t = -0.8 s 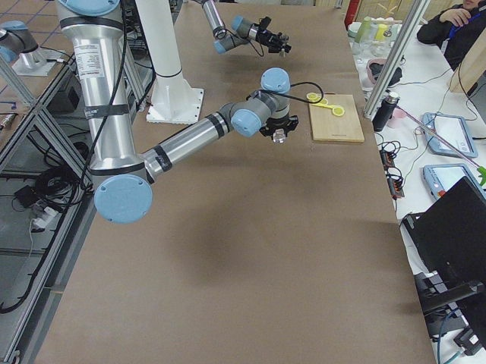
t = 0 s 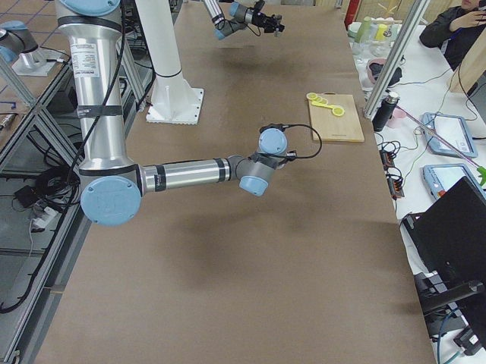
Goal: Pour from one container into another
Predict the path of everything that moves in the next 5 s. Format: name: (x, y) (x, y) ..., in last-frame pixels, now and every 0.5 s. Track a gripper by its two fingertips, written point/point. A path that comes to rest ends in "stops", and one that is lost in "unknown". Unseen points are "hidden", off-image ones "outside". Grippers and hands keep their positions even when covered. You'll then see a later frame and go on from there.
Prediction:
robot's right gripper: (273, 163)/(285, 161) (268, 169)/(279, 168) (259, 165)/(269, 165) (253, 165)/(263, 165) (249, 164)/(260, 165) (249, 165)/(266, 167) (249, 164)/(268, 166) (249, 158)/(269, 162) (258, 158)/(278, 163) (281, 172)/(301, 182) (296, 188)/(314, 204)

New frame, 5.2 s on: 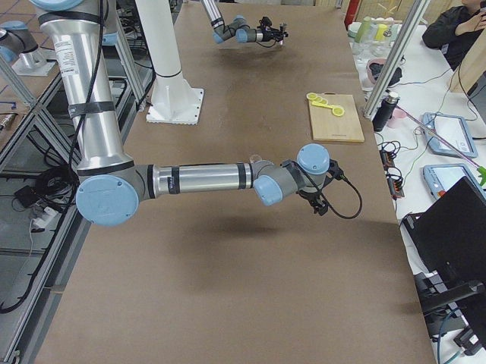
robot's left gripper: (288, 34)/(289, 35) (287, 35)/(289, 36) (282, 32)/(287, 39) (274, 27)/(278, 34) (269, 26)/(271, 33) (269, 33)/(270, 44) (291, 36)/(289, 47) (305, 22)/(303, 31) outside/(303, 5) outside outside
robot's right gripper: (300, 193)/(317, 211) (302, 206)/(314, 228) (292, 220)/(298, 245) (278, 229)/(278, 254) (276, 231)/(275, 257) (275, 233)/(271, 258) stops

